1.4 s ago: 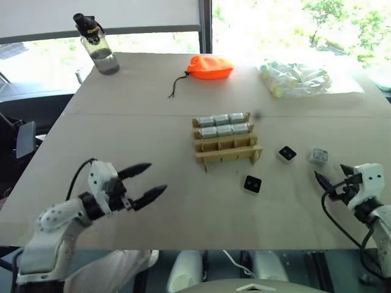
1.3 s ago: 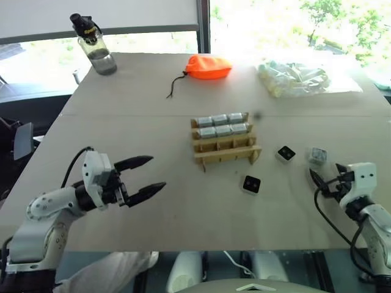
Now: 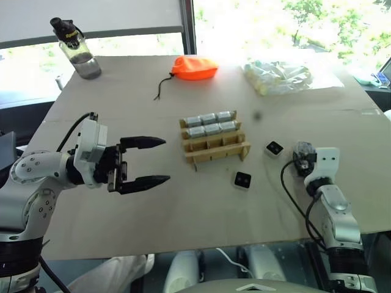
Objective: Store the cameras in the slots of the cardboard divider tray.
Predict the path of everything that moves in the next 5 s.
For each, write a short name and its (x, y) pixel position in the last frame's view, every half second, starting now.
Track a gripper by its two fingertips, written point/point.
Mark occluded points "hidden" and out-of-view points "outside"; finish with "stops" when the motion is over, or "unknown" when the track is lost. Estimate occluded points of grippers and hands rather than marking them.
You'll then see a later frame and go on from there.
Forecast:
small silver cube camera: (304, 151) (299, 147) (247, 120) (214, 142) (204, 149) (199, 156) (199, 156) (198, 156) (203, 143) (206, 133) (209, 135)
black-faced silver cube camera: (274, 150) (277, 150) (280, 151) (280, 150) (281, 150) (281, 150) (281, 150) (281, 150) (283, 151) stops
black-faced silver cube camera: (243, 181) (245, 182) (247, 183) (247, 183) hidden hidden hidden hidden hidden (249, 183) (250, 183)
left gripper: (166, 142)/(170, 177) (168, 135)/(176, 164) (189, 112)/(194, 136) (200, 131)/(199, 151) (196, 138)/(197, 153) (193, 145)/(195, 154) (194, 145)/(195, 154) (193, 146)/(194, 155) (198, 135)/(200, 144) (203, 126)/(205, 136) (206, 128)/(208, 138)
right gripper: (313, 151)/(294, 154) (309, 145)/(291, 153) (252, 112)/(246, 132) (214, 132)/(219, 153) (203, 140)/(210, 159) (197, 145)/(205, 164) (197, 146)/(205, 164) (195, 134)/(203, 167) (249, 145)/(247, 174) (303, 156)/(292, 182) (316, 159)/(305, 186)

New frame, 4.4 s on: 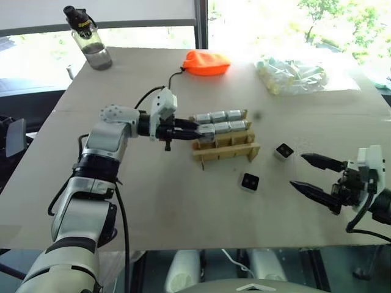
small silver cube camera: (206, 133) (209, 134) (211, 136) (214, 136) (215, 136) (215, 137) (209, 141) (209, 144) (209, 144) (208, 145) (206, 145)
left gripper: (202, 126)/(205, 136) (205, 127)/(208, 138) (208, 129)/(211, 140) (210, 129)/(213, 140) (211, 130)/(214, 140) (210, 131)/(214, 141) (204, 134)/(207, 147) (203, 137)/(206, 154) (194, 123)/(196, 150) (173, 139)/(174, 170) (165, 145)/(165, 177)
right gripper: (301, 155)/(290, 181) (313, 159)/(302, 185) (326, 162)/(315, 190) (328, 162)/(317, 190) (330, 162)/(317, 190) (331, 163)/(318, 190) (332, 163)/(319, 190) (333, 163)/(319, 190) (322, 163)/(305, 185) (302, 149)/(283, 164) (290, 147)/(273, 159)

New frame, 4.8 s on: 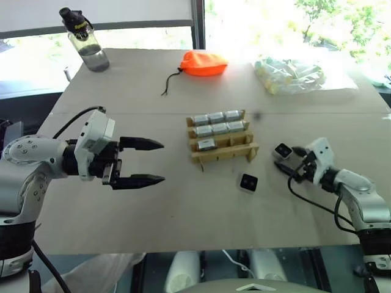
black-faced silver cube camera: (282, 152) (280, 150) (266, 136) (241, 129) (228, 132) (228, 133) (227, 135) (226, 139) (226, 140) stops
left gripper: (164, 146)/(165, 178) (165, 143)/(166, 175) (189, 126)/(191, 153) (215, 117)/(218, 139) (222, 121)/(225, 135) (224, 122)/(227, 132) (224, 126)/(229, 138) (223, 130)/(229, 143) (216, 133)/(222, 147) (187, 137)/(188, 164) (168, 145)/(168, 179)
right gripper: (291, 148)/(274, 161) (287, 146)/(272, 156) (270, 129)/(261, 144) (242, 119)/(241, 139) (227, 122)/(231, 142) (233, 121)/(233, 149) (285, 138)/(269, 163) (321, 157)/(296, 176) (320, 166)/(296, 184) (291, 166)/(276, 190) (265, 171)/(257, 197)

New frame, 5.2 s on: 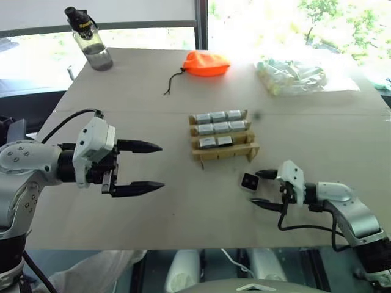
black-faced silver cube camera: (249, 183) (250, 182) (241, 143) (236, 146) (237, 139) (242, 129) (244, 129) (243, 129) (242, 129) (243, 135) (242, 140)
left gripper: (162, 149)/(164, 184) (175, 139)/(179, 173) (225, 129)/(231, 151) (227, 130)/(232, 151) (231, 127)/(237, 144) (236, 122)/(243, 134) (238, 124)/(246, 135) (237, 125)/(246, 134) (236, 125)/(246, 134) (236, 130)/(247, 141) (236, 124)/(245, 147)
right gripper: (255, 173)/(249, 200) (252, 175)/(250, 193) (244, 133)/(246, 155) (238, 136)/(240, 157) (254, 144)/(250, 170) (277, 152)/(266, 183) (304, 161)/(284, 189) (313, 167)/(290, 193) (323, 172)/(297, 196) stops

